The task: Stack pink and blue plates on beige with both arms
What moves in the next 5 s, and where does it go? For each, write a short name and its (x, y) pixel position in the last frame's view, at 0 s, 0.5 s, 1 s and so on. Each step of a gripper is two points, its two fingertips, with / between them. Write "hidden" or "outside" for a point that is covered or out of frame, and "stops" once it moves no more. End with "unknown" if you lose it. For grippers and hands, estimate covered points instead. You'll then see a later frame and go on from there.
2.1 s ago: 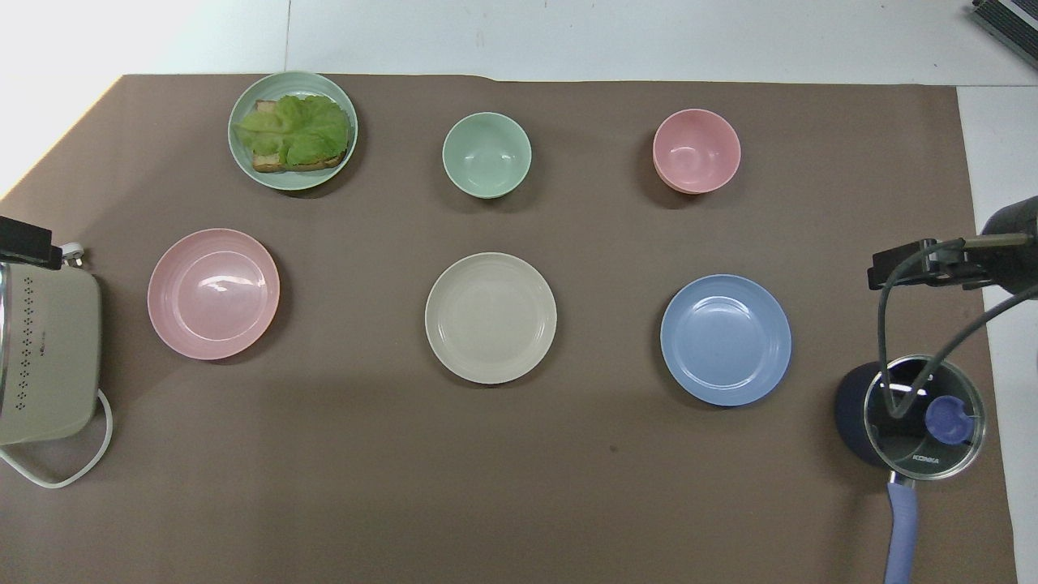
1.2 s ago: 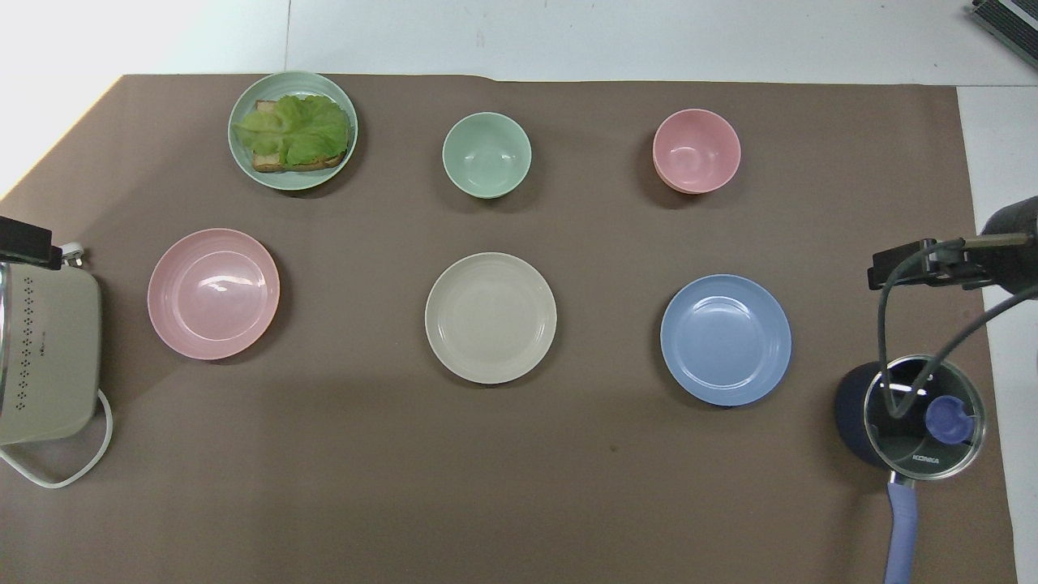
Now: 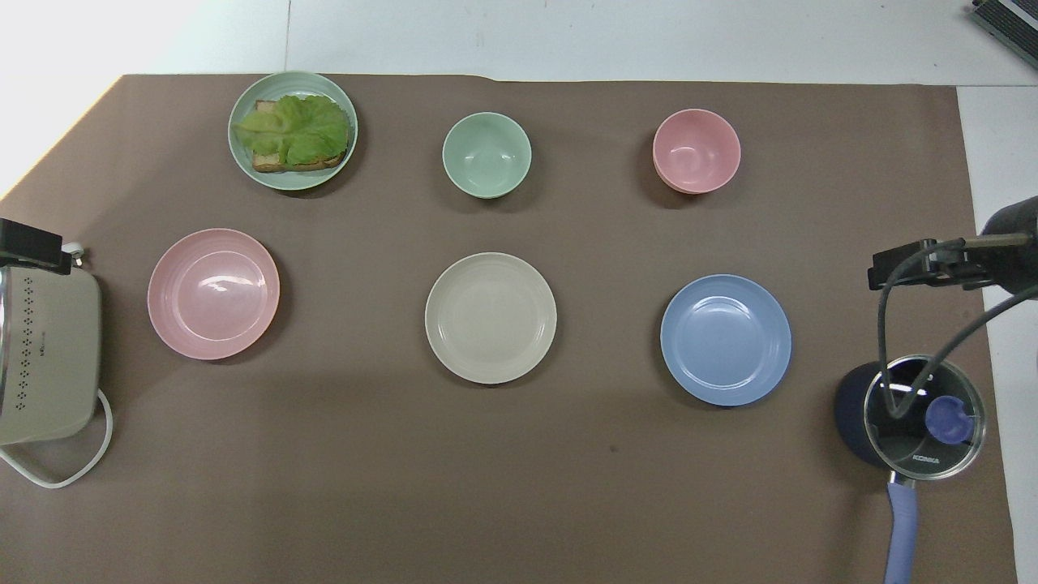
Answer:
pink plate: (212, 294) (212, 294) (212, 294) (212, 294) (212, 294) (211, 298) (210, 305) (292, 301) (433, 315) (482, 319) (491, 318)
robot's left gripper: (54, 263)/outside (107, 274)/(30, 281) (148, 290)/(83, 299) (177, 295)/(116, 305) (174, 307)/(141, 313) (175, 318)/(155, 322) (139, 314)/(136, 315) (193, 305)/(190, 306) (359, 322)/(356, 323) (423, 331)/(417, 332) (422, 304)/(371, 319)

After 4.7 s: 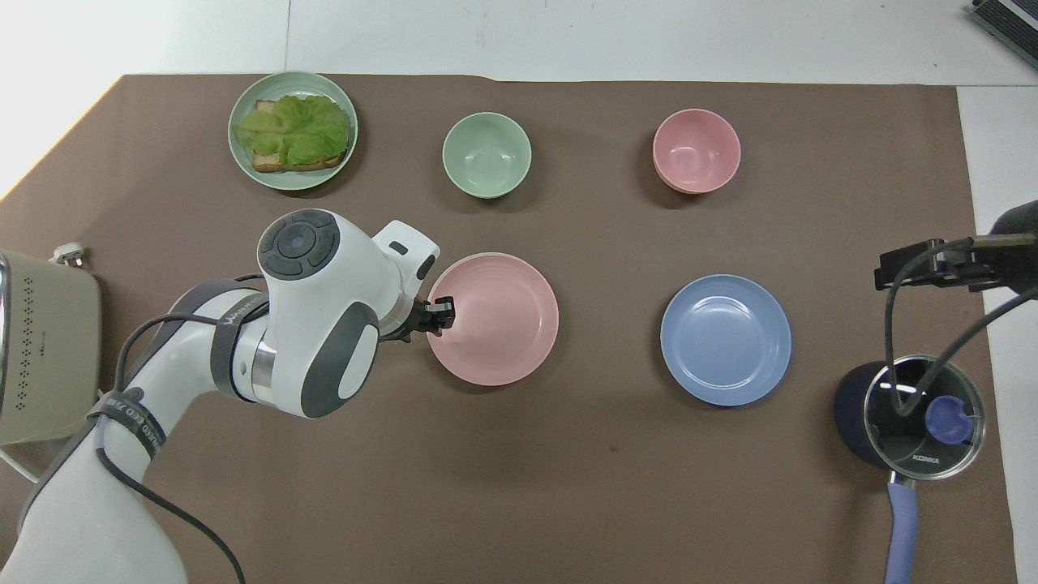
blue plate: (725, 339) (725, 339) (725, 339) (725, 339) (725, 339) (723, 339) (716, 332) (702, 316) (650, 291) (581, 288) (527, 299)
robot's left gripper: (434, 327)/(410, 332) (375, 273)/(317, 291) (223, 243)/(155, 253) (119, 235)/(32, 234) (100, 237)/(10, 236) stops
robot's right gripper: (971, 280)/(883, 279) (971, 280)/(883, 279) (954, 269)/(871, 269) (870, 281)/(804, 282) (819, 300)/(765, 305) (790, 321)/(775, 323) (782, 323)/(778, 323) (769, 307)/(766, 307) (727, 280)/(724, 280) (647, 285)/(644, 285) (592, 300)/(589, 300)

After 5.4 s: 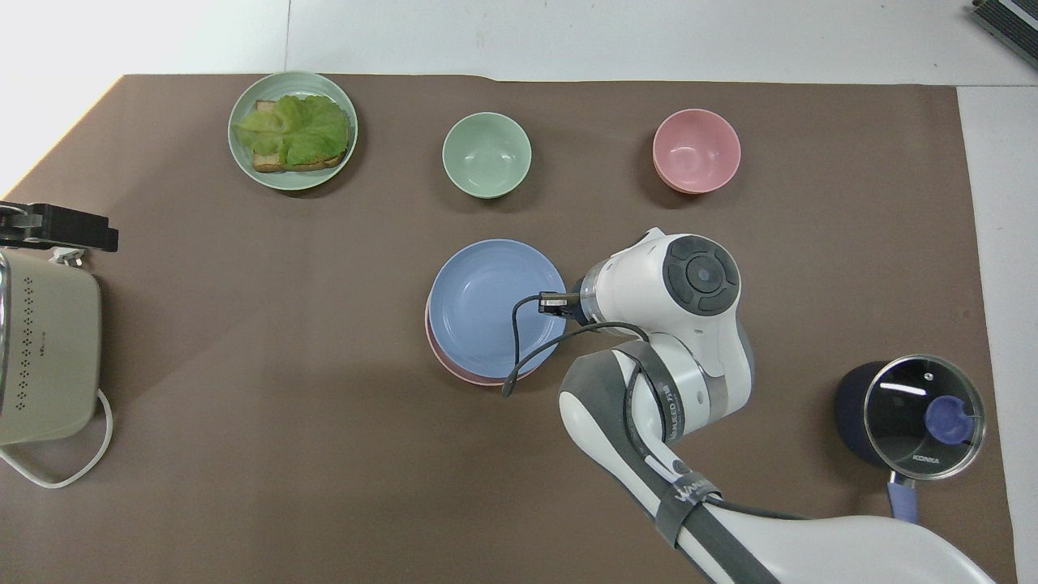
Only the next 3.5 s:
robot's right gripper: (568, 310)/(565, 310) (572, 313)/(553, 312) (598, 296)/(541, 294) (713, 237)/(651, 227) (872, 232)/(799, 225) (937, 246)/(852, 242) (948, 261)/(858, 259) (949, 270)/(860, 272)

